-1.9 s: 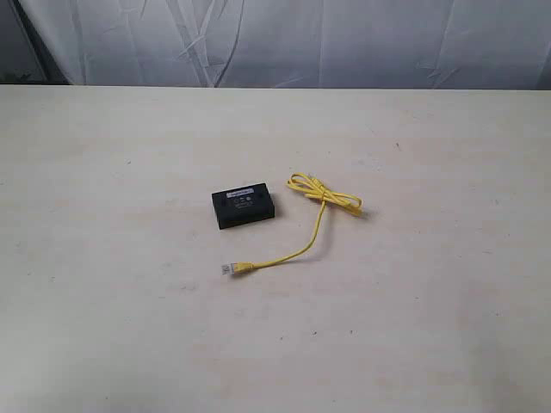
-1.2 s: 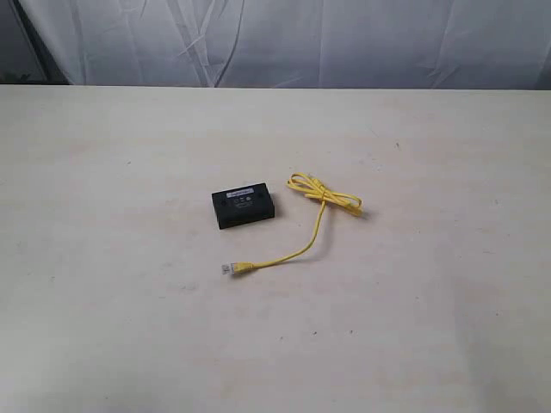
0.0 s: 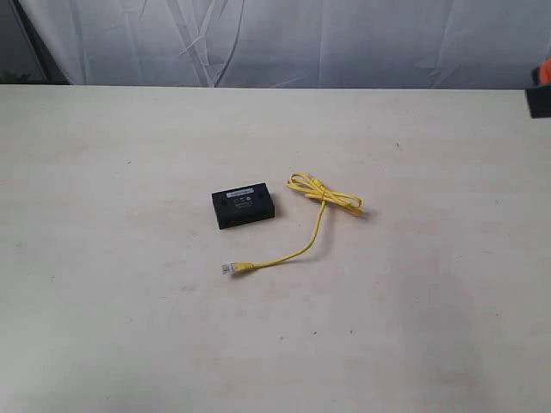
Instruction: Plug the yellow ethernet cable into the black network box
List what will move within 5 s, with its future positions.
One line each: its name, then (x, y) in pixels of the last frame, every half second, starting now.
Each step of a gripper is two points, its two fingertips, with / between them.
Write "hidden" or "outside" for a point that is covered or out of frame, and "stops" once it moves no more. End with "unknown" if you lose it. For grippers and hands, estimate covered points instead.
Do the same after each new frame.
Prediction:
yellow ethernet cable: (306, 217) (306, 217) (306, 217) (306, 217) (306, 217) (306, 217) (305, 216) (324, 210) (348, 212) (371, 216) (386, 219)
robot's right gripper: (543, 77)/(543, 77) (383, 151)/(383, 151) (301, 207)/(301, 207) (274, 246)/(269, 223) (251, 272)/(245, 238) (251, 281)/(246, 248) (251, 271)/(249, 262) (274, 253)/(274, 247) (311, 235)/(314, 230) (320, 235)/(324, 230) (318, 232)/(322, 228)

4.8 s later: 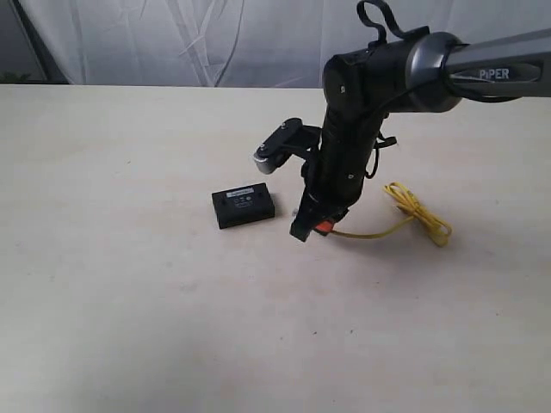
yellow ethernet cable: (386, 219) (386, 219) (387, 221) (383, 241) (373, 250) (367, 250) (361, 253) (356, 255) stops
robot's left gripper: outside (33, 152)/(34, 152) (150, 146)/(151, 146) (207, 155)/(207, 155) (229, 171)/(229, 171) (222, 170)/(222, 170) (225, 175)/(225, 174) (224, 187)/(225, 187) (229, 191)/(230, 191) stops
robot's right gripper: (318, 232)/(322, 228) (318, 232)/(322, 228) (322, 238)/(326, 234) (306, 249)/(310, 246) (292, 240)/(298, 238) (285, 239)/(291, 237) (278, 240)/(284, 238) (272, 250)/(278, 249) (273, 245)/(279, 244) (282, 240)/(287, 238) (271, 240)/(277, 237)

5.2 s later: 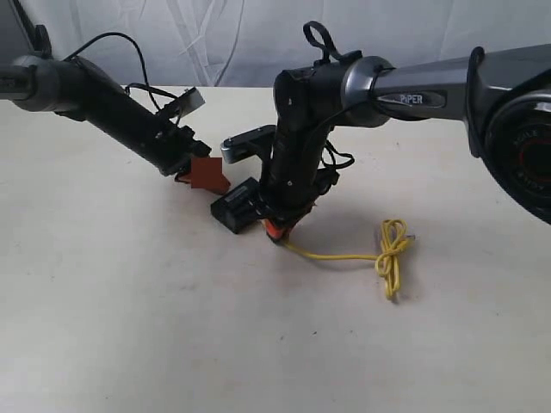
yellow ethernet cable: (354, 252) (359, 250) (362, 248) (366, 245) (367, 241) (362, 239) (357, 236) stops
robot's left gripper: (231, 194)/(231, 194) (236, 196)/(237, 196) (238, 196)/(238, 196) (234, 190)/(234, 190) (242, 196)/(243, 196) (244, 198)/(244, 198) (244, 199)/(244, 199) (242, 197)/(243, 197) stops
robot's right gripper: (271, 237)/(276, 235) (278, 238)/(283, 234) (279, 240)/(283, 237) (295, 239)/(299, 235) (292, 238)/(296, 234) (279, 233)/(283, 229) (275, 228)/(280, 225) (274, 227)/(278, 223) (272, 219)/(276, 216) (271, 219)/(276, 216) (276, 219)/(281, 216)

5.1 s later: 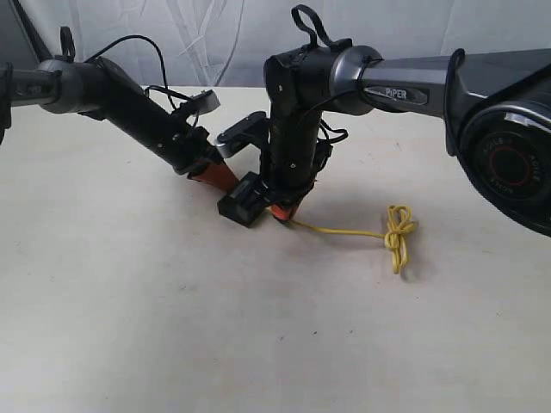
robot's left gripper: (242, 195)/(243, 195) (226, 194)/(226, 194) (209, 175)/(209, 175) (199, 163)/(199, 163) (168, 135)/(169, 135) (113, 97)/(113, 97) (74, 77)/(75, 77) (22, 52)/(22, 52) outside outside outside
robot's right gripper: (277, 220)/(281, 216) (273, 216)/(276, 212) (281, 226)/(284, 221) (271, 221)/(289, 195) (338, 163)/(338, 163) (428, 122)/(428, 122) (520, 106)/(520, 106) outside outside outside outside

